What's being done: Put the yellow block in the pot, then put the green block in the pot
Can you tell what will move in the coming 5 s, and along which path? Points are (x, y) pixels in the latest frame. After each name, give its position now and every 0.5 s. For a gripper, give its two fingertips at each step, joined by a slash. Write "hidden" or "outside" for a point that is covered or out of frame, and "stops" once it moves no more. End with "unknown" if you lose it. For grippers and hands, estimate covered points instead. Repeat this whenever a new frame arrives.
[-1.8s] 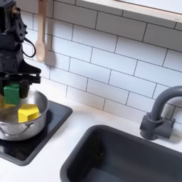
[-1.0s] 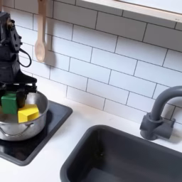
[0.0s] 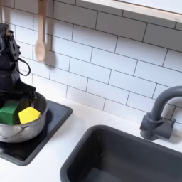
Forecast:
gripper: (2, 106)/(25, 107) (8, 85)/(31, 86) (5, 77)/(28, 78) (2, 80)/(24, 81) outside/(12, 75) outside outside outside outside outside outside

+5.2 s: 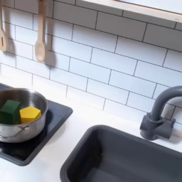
green block: (9, 113) (9, 113) (9, 113) (9, 113) (9, 113) (10, 113) (10, 113) (11, 113) (14, 112) (16, 112) (18, 111)
yellow pentagonal block: (30, 116) (30, 116) (30, 116) (30, 116) (30, 116) (30, 116) (31, 116) (32, 115) (34, 115) (36, 114) (38, 114)
steel pot: (17, 115) (17, 115) (17, 115) (17, 115) (17, 115) (17, 115) (18, 115) (19, 115) (21, 114) (23, 114) (25, 113)

